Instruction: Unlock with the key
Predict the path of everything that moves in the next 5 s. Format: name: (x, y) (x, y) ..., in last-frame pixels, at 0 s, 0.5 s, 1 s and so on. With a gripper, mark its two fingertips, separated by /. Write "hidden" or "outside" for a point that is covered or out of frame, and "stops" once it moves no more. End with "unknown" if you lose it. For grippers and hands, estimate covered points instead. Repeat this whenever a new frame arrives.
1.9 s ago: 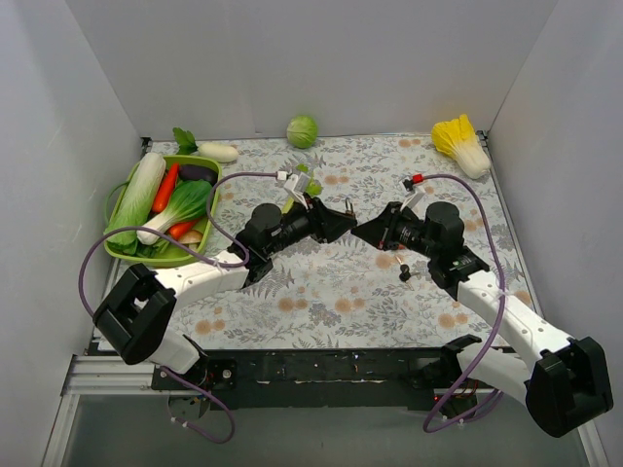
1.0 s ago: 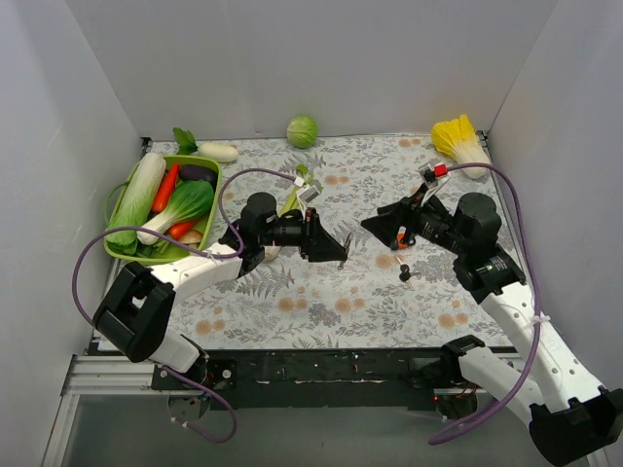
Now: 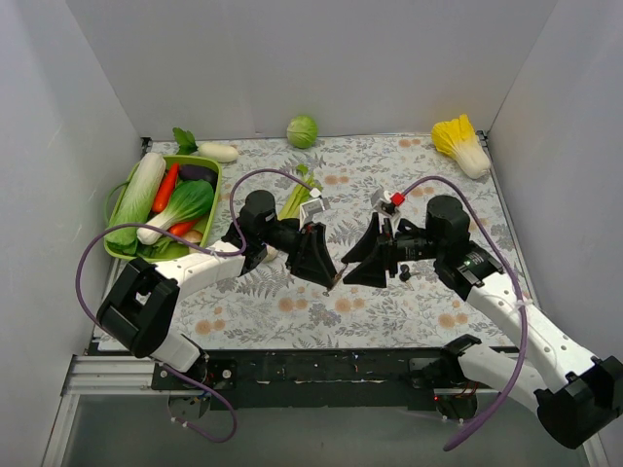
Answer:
small brass padlock: (336, 278) (335, 276) (336, 268) (335, 258) (335, 253) (328, 256) (314, 267) (312, 267) (317, 250) (319, 241) (319, 239)
robot's left gripper: (338, 279)/(334, 284) (338, 279)/(333, 283) (340, 264)/(341, 270) (332, 251)/(340, 258) (330, 248)/(338, 255) (323, 244)/(332, 251) (301, 272)/(312, 277) (302, 267)/(313, 271) (308, 251)/(319, 254) (311, 237)/(322, 241) (303, 232)/(332, 241)
robot's right gripper: (342, 279)/(341, 261) (336, 274)/(336, 271) (341, 264)/(341, 264) (341, 254)/(341, 254) (341, 250)/(341, 250) (354, 238)/(364, 235) (365, 243)/(376, 240) (370, 242)/(382, 239) (376, 247)/(391, 243) (377, 250)/(393, 246) (378, 252)/(394, 248)

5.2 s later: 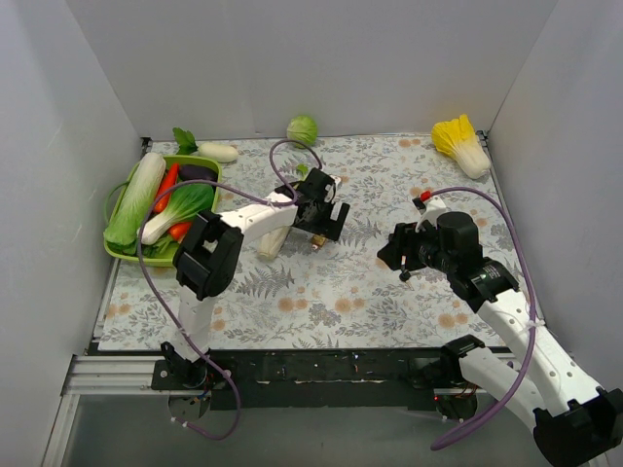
black-headed keys on a ring: (404, 271) (404, 271) (404, 271) (404, 271) (403, 271) (398, 268) (377, 255) (360, 247) (357, 247) (357, 247) (362, 250)
robot's left gripper: (307, 228)/(337, 238) (293, 199)/(317, 201) (291, 204)/(315, 205) (293, 205)/(316, 206) (293, 204)/(316, 206) (298, 204)/(318, 207) (321, 218)/(331, 227) (347, 244)/(353, 262) (351, 251)/(356, 264) (355, 259)/(356, 263) (354, 261)/(355, 262)
robot's right gripper: (378, 252)/(395, 249) (383, 255)/(400, 253) (400, 264)/(416, 264) (399, 269)/(410, 269) (403, 268)/(403, 268) (401, 261)/(401, 261) (378, 246)/(378, 246) (361, 236)/(361, 236) stops

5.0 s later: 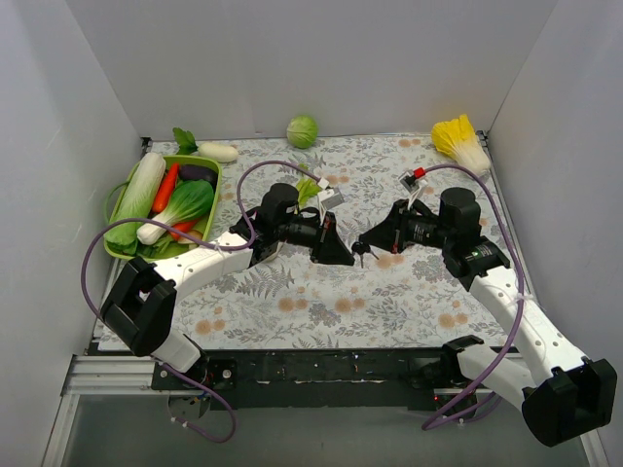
black-headed keys on a ring: (362, 250) (357, 267) (353, 282) (349, 283) (348, 283) (346, 272) (344, 263) (344, 264) (344, 265) (346, 272) (339, 291)
robot's left gripper: (354, 261)/(355, 262) (346, 276)/(346, 277) (342, 287)/(342, 289) (342, 290)/(342, 291) (341, 289)/(342, 291) (327, 253)/(338, 271) (333, 249)/(338, 259) (339, 260)/(340, 266) (339, 261)/(340, 263) (338, 268)/(338, 269) (326, 293)/(326, 294)
robot's right gripper: (359, 236)/(359, 236) (361, 250)/(370, 244) (356, 276)/(361, 269) (346, 280)/(348, 276) (345, 278)/(345, 278) (346, 267)/(346, 267) (346, 256)/(346, 256) (346, 255)/(346, 255) (346, 255)/(346, 255) (344, 261)/(347, 255) (342, 284)/(344, 274)

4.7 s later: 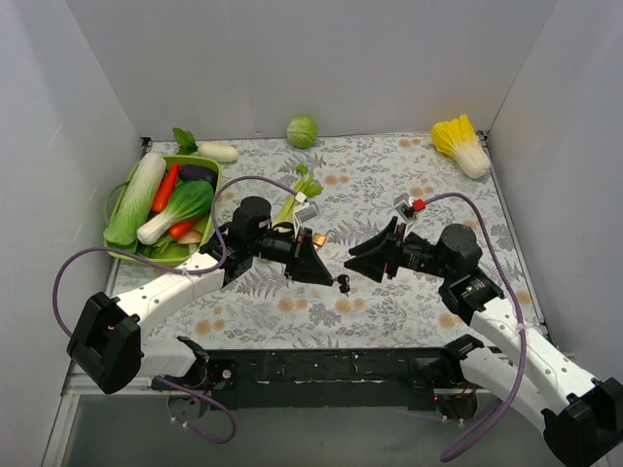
black-headed keys on a ring: (343, 283) (336, 297) (334, 304) (335, 306) (334, 309) (349, 275) (392, 244) (424, 223) (427, 225) (427, 228) (427, 230)
robot's left gripper: (334, 281)/(334, 282) (323, 298)/(323, 299) (324, 303)/(324, 304) (325, 301)/(325, 302) (325, 301)/(325, 302) (318, 251)/(336, 271) (358, 223)/(373, 245) (385, 223)/(396, 248) (393, 229)/(404, 255) (397, 232)/(406, 251) (399, 236)/(405, 248)
robot's right gripper: (344, 262)/(348, 252) (339, 297)/(340, 288) (334, 301)/(333, 295) (331, 301)/(331, 298) (332, 302)/(332, 302) (347, 270)/(347, 270) (415, 229)/(415, 229) (428, 220)/(428, 220) (430, 220)/(430, 220) stops

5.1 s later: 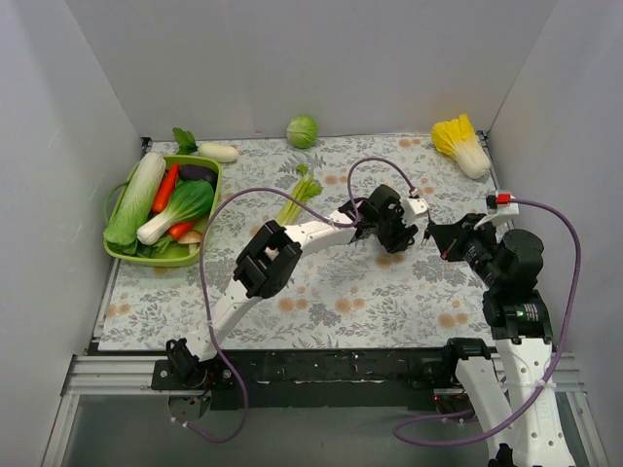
black-headed keys on a ring: (427, 231) (411, 242) (395, 254) (350, 263) (329, 255) (323, 245) (321, 242) (318, 241) (314, 240) (313, 240) (320, 239)
orange and black padlock: (403, 237) (375, 224) (348, 210) (327, 217) (319, 218) (319, 217) (317, 215) (313, 213) (308, 212) (302, 212) (308, 211)
robot's left gripper: (398, 236)/(405, 248) (358, 213)/(370, 213) (343, 212)/(354, 207) (319, 221)/(329, 215) (314, 222)/(325, 215) (313, 221)/(324, 214) (313, 220)/(323, 213) (308, 218)/(319, 211) (304, 218)/(314, 211) stops
robot's right gripper: (431, 225)/(431, 225) (424, 239)/(424, 239) (397, 250)/(397, 250) (349, 265)/(349, 265) (328, 247)/(328, 247) (322, 242)/(322, 242) (323, 240)/(323, 240) (319, 237)/(319, 237) stops

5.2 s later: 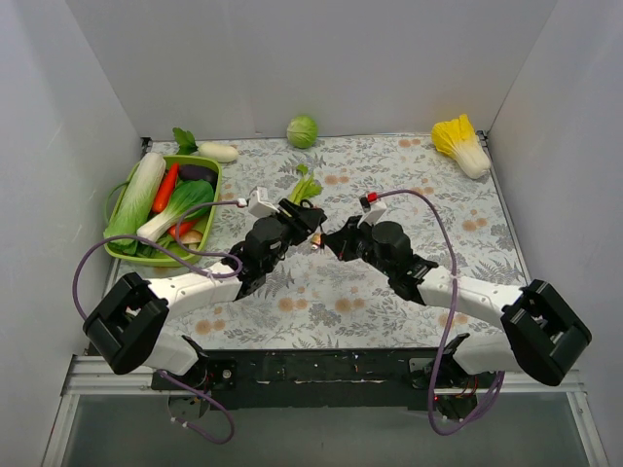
black-headed keys on a ring: (323, 238) (336, 241) (349, 243) (361, 242) (365, 243) (367, 242) (370, 240) (374, 239) (379, 242) stops
orange and black padlock: (312, 211) (326, 214) (339, 218) (349, 218) (355, 220) (358, 219) (361, 218) (365, 215) (373, 215) (377, 213) (380, 209)
robot's left gripper: (313, 217)/(322, 211) (329, 218)/(337, 213) (343, 224)/(349, 217) (351, 224)/(356, 217) (359, 228)/(363, 221) (361, 225)/(366, 219) (365, 226)/(370, 220) (369, 222)/(375, 217) (376, 223)/(383, 221) (383, 219)/(388, 221) (384, 218)/(389, 220)
robot's right gripper: (325, 236)/(325, 236) (340, 238)/(340, 238) (352, 241)/(352, 241) (362, 238)/(362, 238) (367, 236)/(367, 236) (369, 233)/(369, 233) (372, 233)/(372, 233) (376, 230)/(376, 230) (383, 234)/(383, 234) (387, 233)/(387, 233) (388, 232)/(388, 232)

